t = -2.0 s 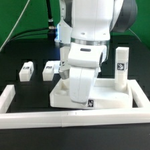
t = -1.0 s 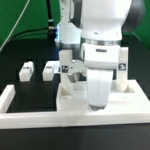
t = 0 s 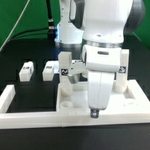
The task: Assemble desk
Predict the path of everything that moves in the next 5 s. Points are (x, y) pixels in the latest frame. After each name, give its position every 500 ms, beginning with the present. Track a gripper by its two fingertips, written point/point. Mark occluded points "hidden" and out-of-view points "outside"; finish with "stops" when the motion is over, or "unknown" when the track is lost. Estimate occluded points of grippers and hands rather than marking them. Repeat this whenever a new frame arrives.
gripper: (95, 116)/(94, 103) (93, 115)/(93, 102) (74, 88)/(80, 77) (60, 84)/(75, 76) (22, 68)/(47, 63) (6, 66)/(32, 65) (4, 63)/(25, 65) (13, 66)/(28, 67) (18, 64)/(33, 65) (24, 64)/(38, 66) (34, 65)/(48, 68)

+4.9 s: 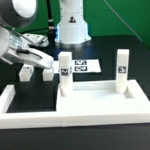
white desk leg: (49, 71) (49, 71) (49, 71) (49, 71) (48, 72) (50, 67) (57, 55) (64, 43) (76, 36) (92, 33) (105, 36)
gripper: (32, 64)/(46, 67) (36, 66)/(49, 69) (41, 70)/(54, 73) (41, 71)/(54, 75) (44, 72)/(50, 74) (44, 72)/(50, 74) (42, 48)/(48, 49) (52, 42)/(59, 43) (70, 34)/(78, 34) (88, 26)/(98, 27) (108, 30)/(118, 30)

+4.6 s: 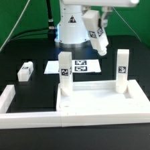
white desk leg: (95, 32) (108, 37) (120, 43) (130, 50) (131, 61) (132, 72) (131, 77) (129, 79) (130, 81) (133, 79) (134, 79)
gripper: (94, 26)/(103, 27) (109, 30)/(119, 31) (124, 39)/(136, 40) (128, 44)/(141, 45) (132, 56)/(145, 57) (130, 67)/(142, 68) (127, 69)/(140, 71) (126, 70)/(138, 72) (127, 74)/(139, 76) (132, 72)/(144, 74) (127, 72)/(149, 75)

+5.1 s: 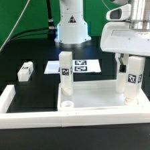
gripper: (125, 72)/outside (125, 69)/outside (112, 66)/(139, 69) (119, 66)/(145, 67) (127, 68)/(147, 69) (130, 68)/(140, 70) (128, 69)/(132, 72) (134, 69)/(138, 73) (130, 68)/outside (124, 68)/outside (130, 68)/(143, 70)

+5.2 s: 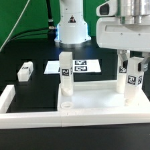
white desk leg: (134, 80) (133, 81) (133, 82) (133, 82) (133, 82) (132, 82) (133, 82) stops
gripper: (129, 69)/(141, 70) (123, 71)/(127, 74) (128, 70)/(129, 74) (126, 69)/(144, 75) (121, 71)/(149, 73) (129, 71)/(144, 73) (131, 71)/(139, 75) (141, 72)/(143, 76) (132, 69)/outside (123, 69)/outside (128, 71)/(145, 73)

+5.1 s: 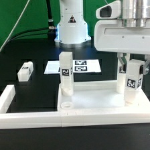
gripper: (128, 71)/(143, 73) (132, 70)/(137, 74) (132, 71)/(136, 75) (124, 72)/(147, 76) (119, 74)/(148, 75) (125, 74)/(140, 76) (127, 73)/(134, 77) (129, 72)/(132, 77) (120, 73)/(143, 78) (118, 76)/(147, 77) (126, 76)/(139, 78)

